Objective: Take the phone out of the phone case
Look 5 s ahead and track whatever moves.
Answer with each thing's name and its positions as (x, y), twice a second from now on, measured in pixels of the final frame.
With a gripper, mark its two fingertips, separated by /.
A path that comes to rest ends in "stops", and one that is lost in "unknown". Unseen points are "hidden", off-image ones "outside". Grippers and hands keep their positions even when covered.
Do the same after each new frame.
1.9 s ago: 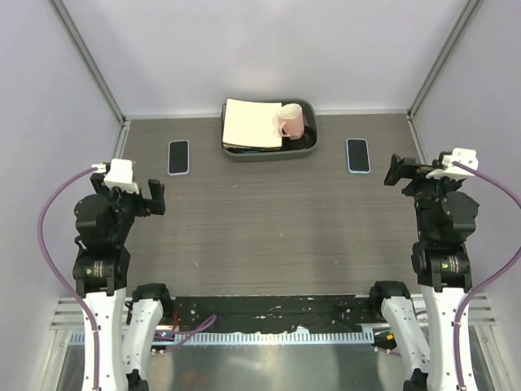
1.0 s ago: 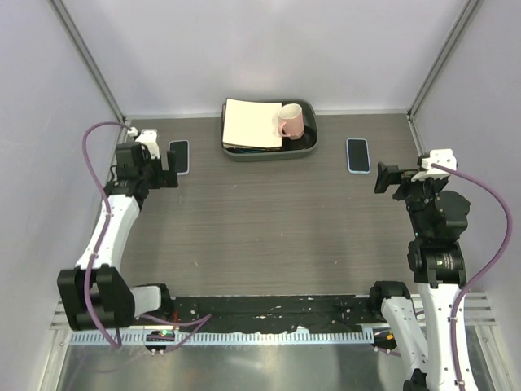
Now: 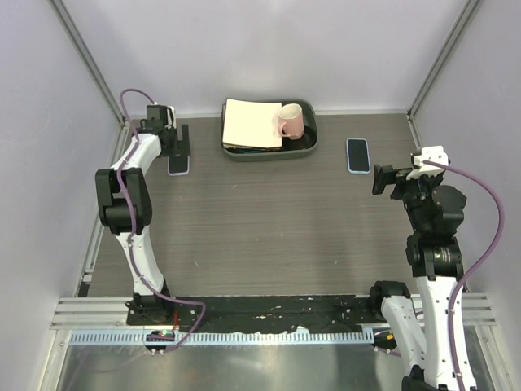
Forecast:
robot's left gripper: (161, 156)/(187, 154) (172, 163)/(196, 163) (167, 159)/(192, 158) (164, 161)/(188, 159) (165, 161)/(189, 159) (167, 161)/(191, 159) (169, 158)/(193, 156) (171, 158)/(195, 156) (173, 156)/(197, 154) (170, 159)/(194, 155) (169, 159)/(193, 156)

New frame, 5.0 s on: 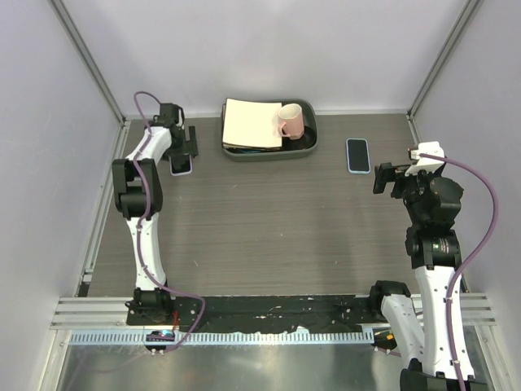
phone in lavender case: (181, 158) (181, 158) (183, 158) (196, 167) (222, 182) (258, 196) (267, 204) (271, 204) (273, 201) (276, 201) (278, 200)
robot's left gripper: (169, 159)/(193, 156) (170, 162)/(193, 159) (174, 161)/(191, 159) (189, 172)/(205, 174) (215, 174)/(228, 185) (250, 187)/(256, 208) (258, 193)/(263, 215) (261, 194)/(267, 216) (263, 190)/(268, 213) (266, 192)/(271, 215) (268, 189)/(273, 212)
robot's right gripper: (379, 167)/(414, 163) (379, 167)/(414, 163) (378, 167)/(414, 163) (359, 176)/(389, 166) (332, 172)/(352, 163) (301, 175)/(316, 168) (286, 191)/(296, 184) (282, 194)/(290, 191) (281, 202)/(286, 201) stops

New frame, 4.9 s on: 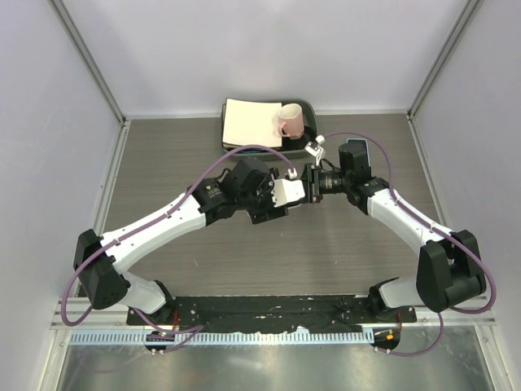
phone in lavender case: (278, 200) (280, 200) (289, 181) (296, 168) (292, 162) (288, 156) (285, 155) stops
robot's left gripper: (268, 189)/(273, 212) (269, 182)/(278, 213) (248, 152)/(265, 173) (268, 158)/(273, 167) (272, 153)/(273, 161) (274, 155)/(275, 161) (275, 158)/(277, 162) (276, 160)/(278, 164) stops
robot's right gripper: (282, 201)/(284, 201) (286, 201)/(287, 200) (303, 184)/(304, 183) (307, 172)/(309, 170) (302, 159)/(303, 158) (298, 160)/(299, 159) (296, 161)/(297, 159) stops

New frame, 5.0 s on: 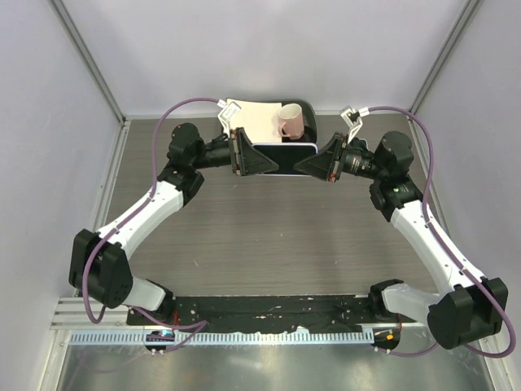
phone in lavender case: (284, 159) (284, 160) (285, 168) (280, 175) (268, 172) (256, 169) (248, 168) (249, 168) (252, 168) (263, 166) (266, 164)
robot's left gripper: (278, 163)/(279, 166) (279, 164)/(279, 166) (280, 172)/(280, 173) (273, 178)/(273, 180) (254, 172)/(254, 173) (243, 164)/(243, 165) (243, 173)/(243, 175) (244, 169)/(244, 170) (244, 172)/(243, 174) (260, 165)/(260, 167) (261, 167)/(260, 168)
robot's right gripper: (296, 164)/(297, 163) (296, 164)/(296, 163) (297, 164)/(301, 153) (305, 168)/(310, 151) (316, 148)/(322, 133) (308, 138)/(314, 131) (283, 136)/(285, 130) (290, 142)/(290, 135) (284, 142)/(285, 137) (274, 140)/(273, 137) (285, 137)/(283, 134)

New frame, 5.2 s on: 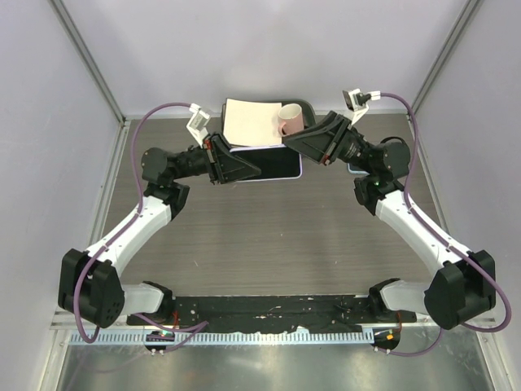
phone in lavender case: (265, 164) (265, 164) (265, 164) (265, 164) (267, 165) (269, 173) (270, 177) (268, 167) (268, 163) stops
robot's left gripper: (260, 166)/(260, 168) (260, 166)/(260, 168) (260, 168)/(260, 170) (260, 168)/(260, 171) (261, 171)/(260, 174) (266, 185)/(265, 188) (263, 175)/(262, 178) (262, 169)/(262, 172) stops
robot's right gripper: (286, 140)/(284, 137) (286, 141)/(285, 139) (286, 142)/(284, 142) (285, 141)/(283, 142) (287, 142)/(285, 142) (294, 135)/(290, 137) (296, 141)/(292, 139) (304, 137)/(300, 135) (302, 141)/(298, 139) (299, 140)/(296, 139) (297, 139)/(296, 138)

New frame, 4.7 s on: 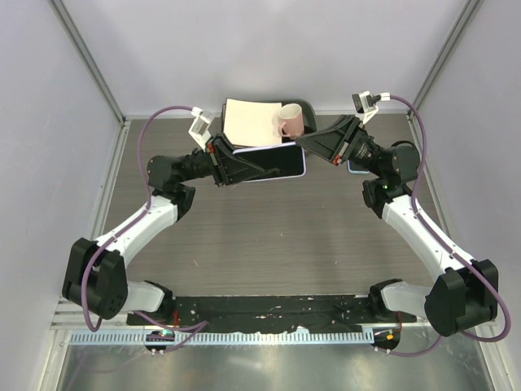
robot's right gripper: (297, 139)/(296, 138) (297, 138)/(296, 137) (298, 135)/(297, 135) (299, 134)/(298, 134) (299, 132)/(298, 132) (297, 132)/(297, 132) (295, 131)/(295, 131) (294, 131)/(294, 131) (295, 130)/(298, 124) (325, 143)/(329, 128) (312, 171)/(320, 151)

